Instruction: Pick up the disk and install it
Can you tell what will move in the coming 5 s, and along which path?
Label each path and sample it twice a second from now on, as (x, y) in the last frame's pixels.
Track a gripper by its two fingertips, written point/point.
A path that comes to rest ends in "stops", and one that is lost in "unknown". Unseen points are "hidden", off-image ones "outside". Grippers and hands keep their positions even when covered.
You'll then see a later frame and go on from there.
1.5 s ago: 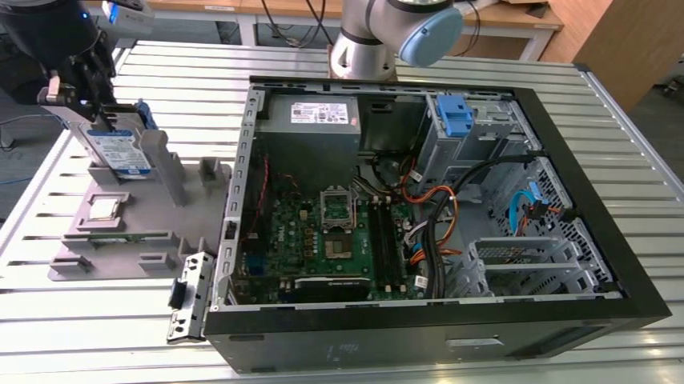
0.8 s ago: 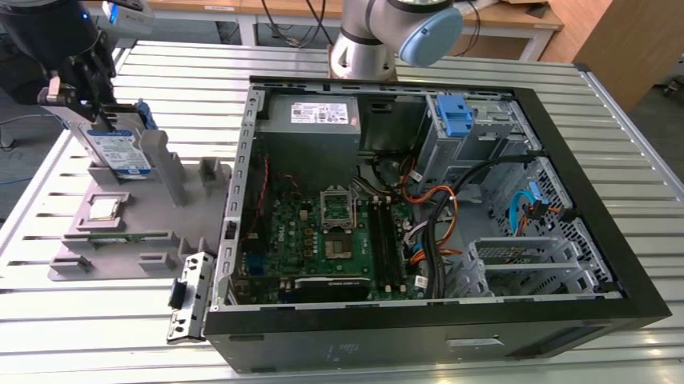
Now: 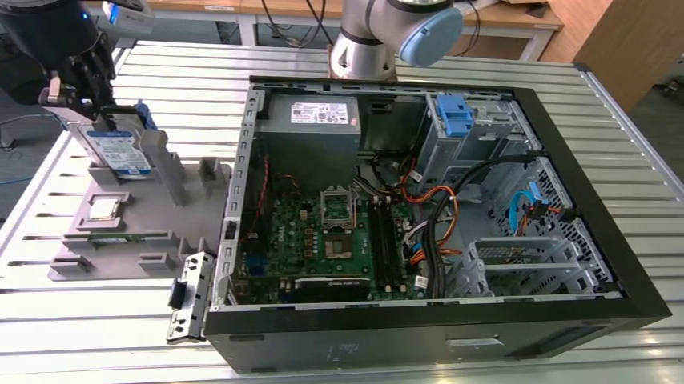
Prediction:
hard disk in blue caddy: (120, 143) (120, 143) (120, 143) (120, 143) (119, 141) (118, 140) (118, 140) (117, 139) (116, 138) (115, 135) (112, 130)
gripper: (112, 116)/(106, 129) (112, 117)/(107, 130) (112, 117)/(107, 130) (112, 115)/(106, 129) (110, 112)/(104, 125) (109, 112)/(104, 125) (109, 112)/(103, 125) (109, 111)/(103, 125) (109, 111)/(103, 124) (106, 106)/(100, 120) (103, 100)/(97, 114)

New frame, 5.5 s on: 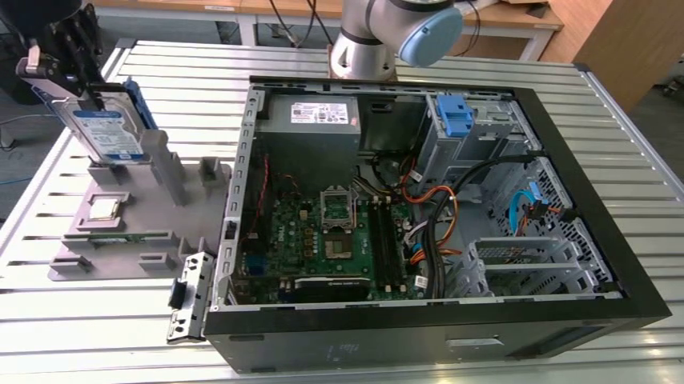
hard disk in blue caddy: (109, 126) (108, 124) (107, 121) (104, 116) (102, 112) (102, 112) (100, 109) (98, 105) (95, 97) (90, 87) (84, 77)
gripper: (99, 94)/(93, 108) (99, 93)/(92, 107) (96, 89)/(90, 102) (93, 82)/(86, 96) (91, 79)/(84, 93) (91, 79)/(84, 93) (89, 77)/(82, 90) (86, 70)/(78, 84) (81, 62)/(73, 76) (74, 50)/(66, 64) (67, 38)/(58, 51)

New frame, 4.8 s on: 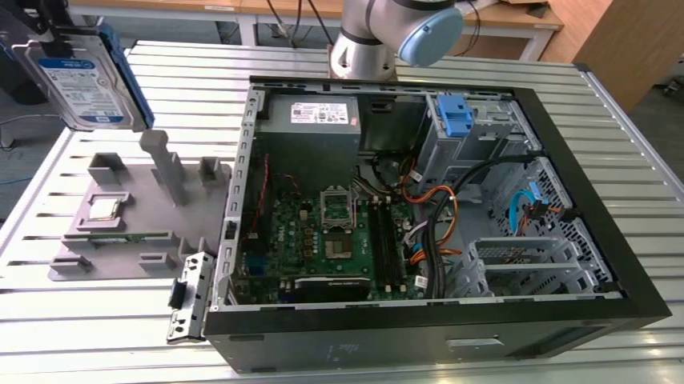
hard disk in blue caddy: (87, 81) (81, 72) (78, 65) (77, 64) (76, 62) (75, 60) (73, 56) (69, 50) (66, 44) (63, 39) (62, 37)
gripper: (70, 43)/(61, 56) (63, 31)/(54, 44) (57, 20)/(47, 33) (56, 18)/(46, 31) (56, 18)/(46, 31) (55, 18)/(46, 31) (53, 13)/(43, 26) (48, 5)/(38, 18) outside/(32, 9) outside/(29, 3) outside/(28, 1)

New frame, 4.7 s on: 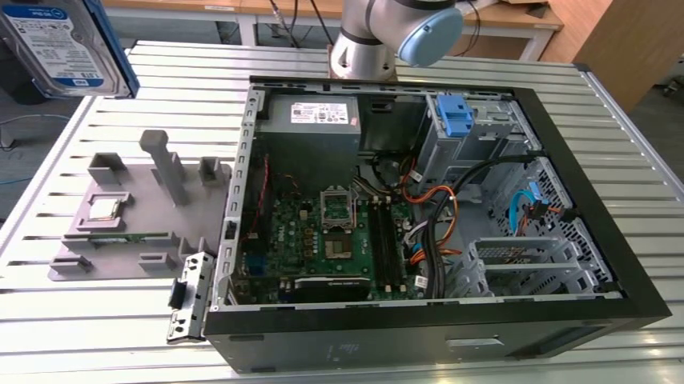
hard disk in blue caddy: (62, 37) (62, 37) (62, 36) (59, 31) (56, 25) (52, 19) (49, 14) (49, 14) (48, 13) stops
gripper: outside/(28, 2) outside/(28, 1) outside/(27, 1) outside outside outside outside outside outside outside outside

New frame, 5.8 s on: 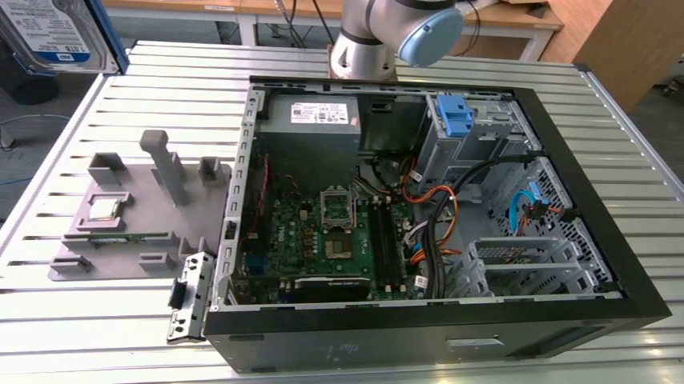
hard disk in blue caddy: (46, 7) (44, 5) (42, 4) (40, 2) (38, 0) (36, 0) (33, 0) (31, 0) (33, 0) (45, 0) (62, 0)

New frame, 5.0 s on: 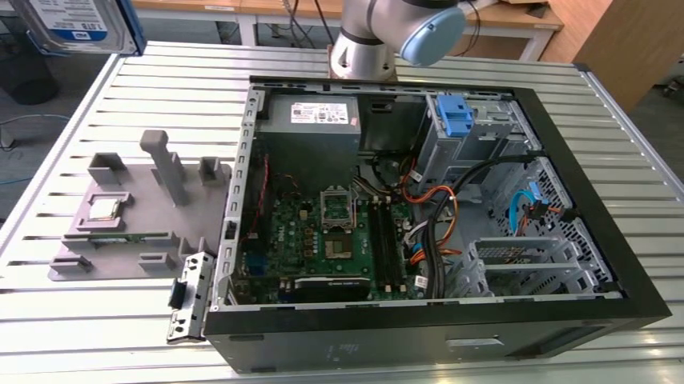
hard disk in blue caddy: (62, 0) (82, 0) (103, 0) (119, 0) (135, 0) (150, 0) (164, 0) (174, 0) (184, 0) (194, 0) (206, 0)

